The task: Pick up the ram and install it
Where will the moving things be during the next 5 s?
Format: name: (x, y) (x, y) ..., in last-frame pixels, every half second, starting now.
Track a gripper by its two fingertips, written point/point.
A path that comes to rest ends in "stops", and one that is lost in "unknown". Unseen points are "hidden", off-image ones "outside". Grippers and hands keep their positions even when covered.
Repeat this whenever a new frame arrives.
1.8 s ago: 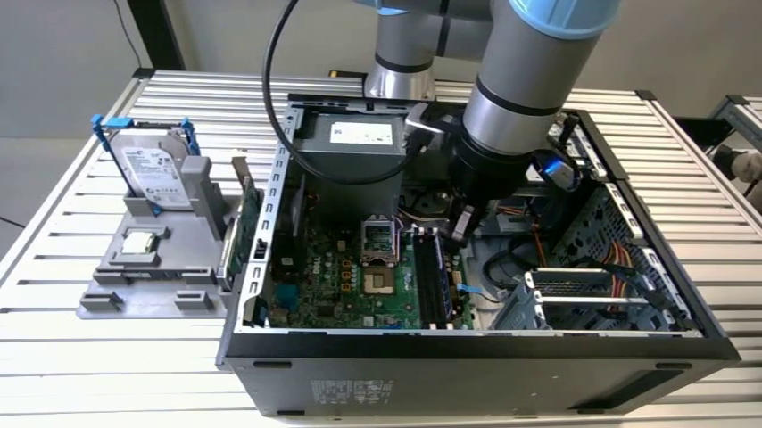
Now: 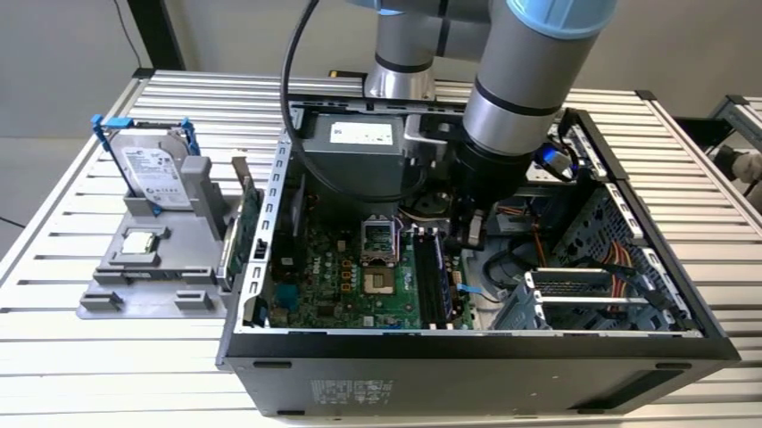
gripper: (452, 251)/(452, 251) (451, 252)/(451, 252) (451, 253)/(451, 253) (451, 254)/(451, 254) (451, 258)/(451, 258) (450, 262)/(450, 262) (447, 265)/(447, 265) (446, 268)/(446, 268) (445, 269)/(445, 269) (449, 260)/(449, 260) (453, 250)/(453, 250)

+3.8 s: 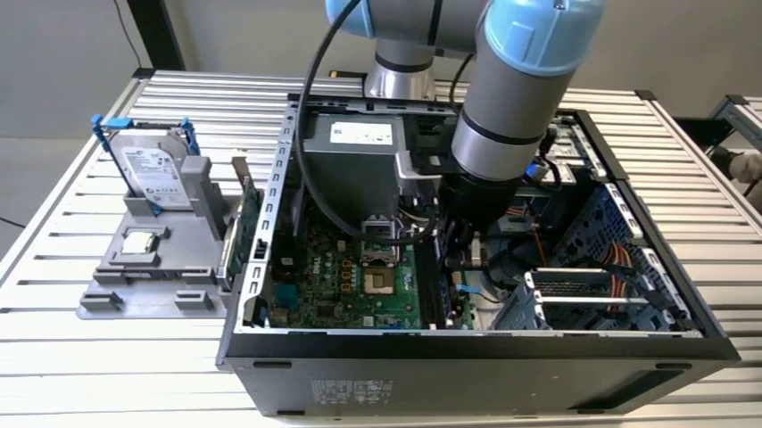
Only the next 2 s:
gripper: (445, 270)/(445, 270) (447, 264)/(447, 264) (451, 254)/(451, 254) (455, 244)/(455, 244) (458, 235)/(458, 235)

